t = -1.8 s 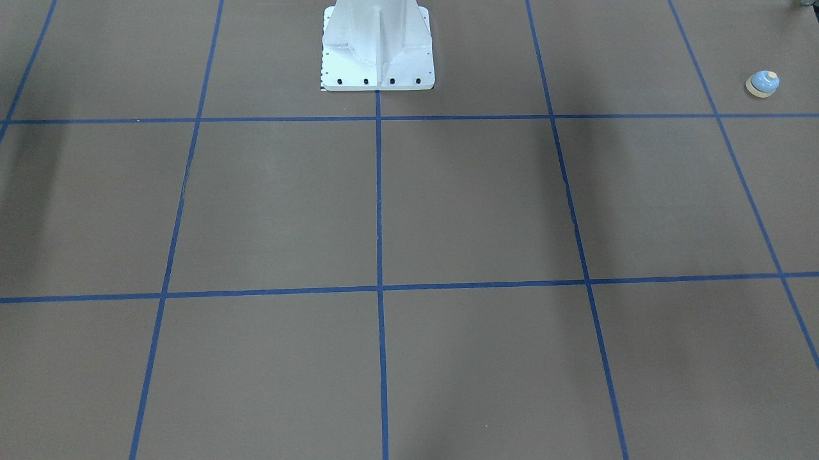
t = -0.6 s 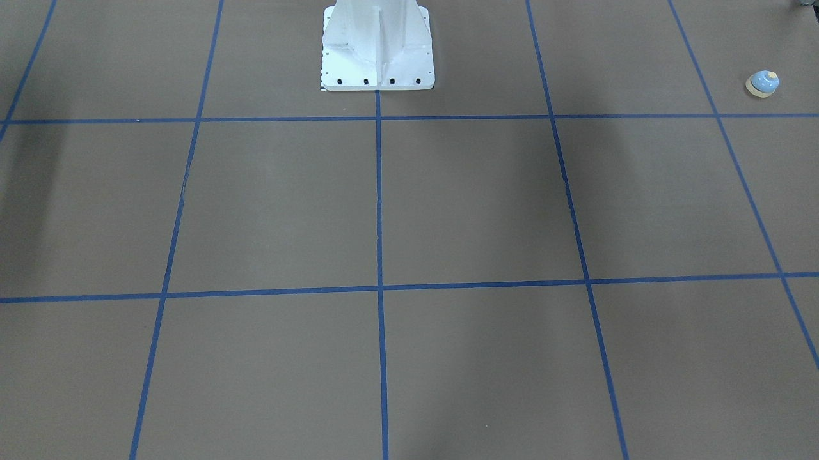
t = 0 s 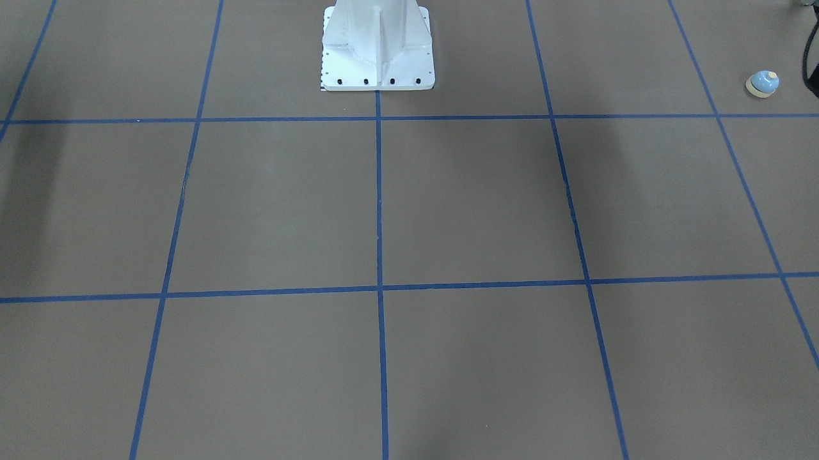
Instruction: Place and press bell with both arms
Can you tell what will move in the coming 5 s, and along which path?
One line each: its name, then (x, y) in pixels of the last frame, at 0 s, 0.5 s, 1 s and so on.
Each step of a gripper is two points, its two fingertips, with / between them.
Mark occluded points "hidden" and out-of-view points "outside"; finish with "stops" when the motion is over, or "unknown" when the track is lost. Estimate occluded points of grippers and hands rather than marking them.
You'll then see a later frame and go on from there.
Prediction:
robot's left gripper: outside (777, 70)/(739, 110) (770, 45)/(754, 90) (777, 45)/(778, 87) (777, 50)/(785, 87) (771, 59)/(782, 93) (770, 64)/(781, 97) (765, 68)/(776, 100) (756, 71)/(768, 102) (759, 69)/(772, 99) (766, 68)/(779, 98)

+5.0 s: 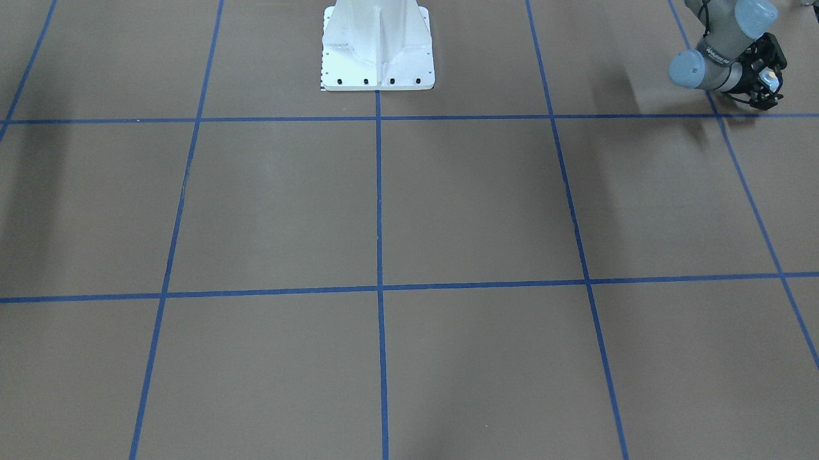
small blue bell: (763, 84) (763, 84) (763, 82) (762, 69) (760, 52) (748, 64) (723, 113) (667, 156) (575, 192) (501, 221) (435, 246)
robot's left gripper: (766, 68)/(779, 98) (767, 69)/(780, 99) (766, 71)/(777, 95) (768, 63)/(776, 84) (765, 40)/(768, 64) (754, 39)/(753, 66) (732, 100)/(723, 128) (692, 157)/(672, 182) (594, 200)/(564, 216) (514, 230)/(479, 230) (450, 262)/(416, 257)

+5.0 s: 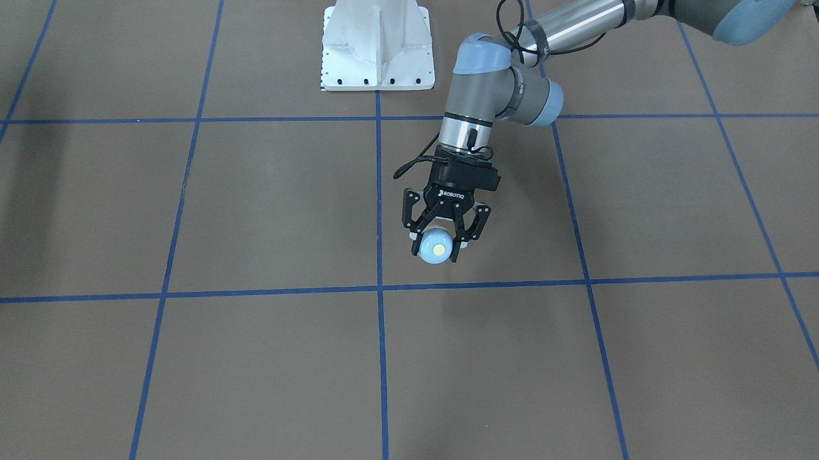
small blue bell: (436, 245) (407, 264) (394, 268) (384, 268) stops
robot's left gripper: (453, 260)/(419, 254) (421, 283)/(388, 279) (404, 281)/(371, 277) (396, 283)/(365, 280) (398, 278)/(355, 273) (379, 277)/(329, 270) (418, 316)/(365, 311) (518, 333)/(467, 331) (638, 323)/(588, 319) (758, 286)/(704, 280) (812, 251)/(755, 245)
robot's right gripper: outside outside outside outside outside outside outside outside (92, 237)/(33, 252) (232, 237)/(177, 248) (336, 246)/(282, 251)

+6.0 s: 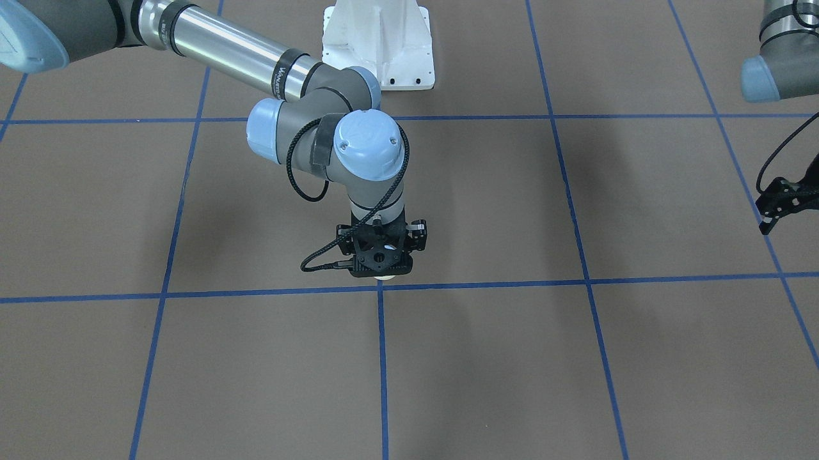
robot's left gripper: outside/(764, 233) outside/(765, 233) outside/(765, 233) outside/(765, 233) outside/(766, 232) outside/(766, 232) outside/(786, 214) outside outside outside outside
robot's right gripper: (407, 259)/(362, 262) (391, 260)/(379, 261) (386, 259)/(386, 259) (383, 259)/(383, 259) (386, 259)/(386, 259) (384, 250)/(384, 250) (282, 227)/(239, 233) (46, 217)/outside outside outside outside

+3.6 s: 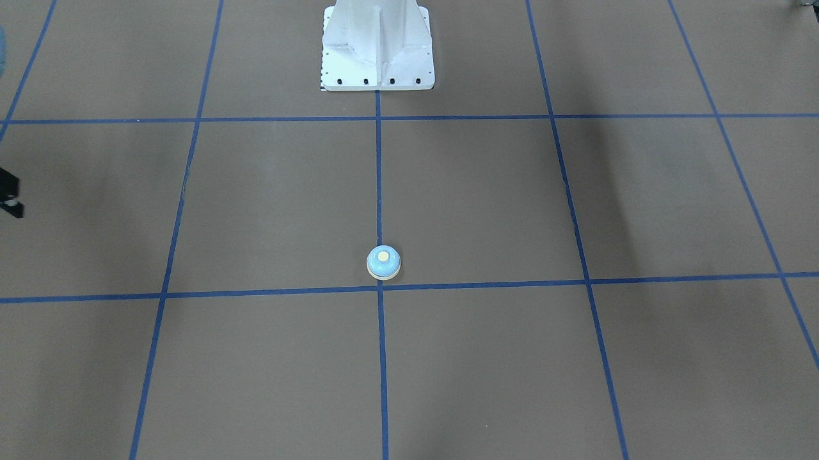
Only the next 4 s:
robot's right gripper: (23, 215)/outside outside outside outside outside stops

